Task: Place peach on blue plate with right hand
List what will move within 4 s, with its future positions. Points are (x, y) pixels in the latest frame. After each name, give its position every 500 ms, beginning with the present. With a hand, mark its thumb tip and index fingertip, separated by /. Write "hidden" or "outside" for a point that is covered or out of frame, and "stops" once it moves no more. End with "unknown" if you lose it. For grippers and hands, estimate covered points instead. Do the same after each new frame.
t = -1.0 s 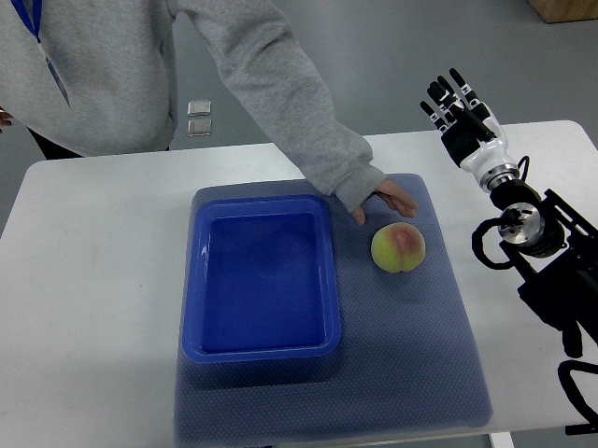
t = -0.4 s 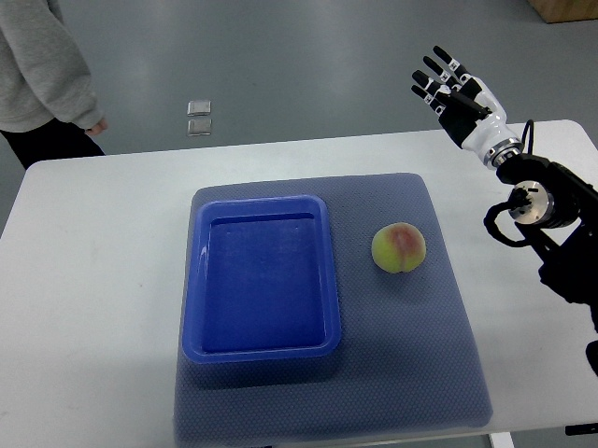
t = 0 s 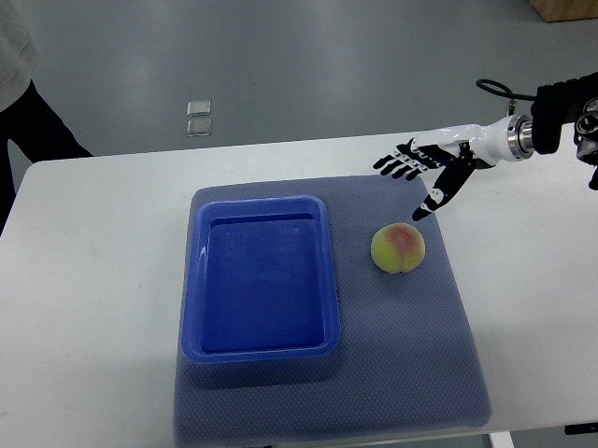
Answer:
yellow-red peach: (398, 247) (398, 247) (398, 247) (400, 226) (381, 137) (283, 182) (254, 256) (266, 257) (266, 257)
right robot hand: (416, 217)/(376, 167) (412, 240)/(368, 195) (422, 270)/(379, 226) (417, 245)/(387, 203) (404, 159)/(364, 107) (303, 202)/(268, 155) (270, 270)/(238, 228) (289, 225)/(253, 176) (331, 68)/(326, 7)

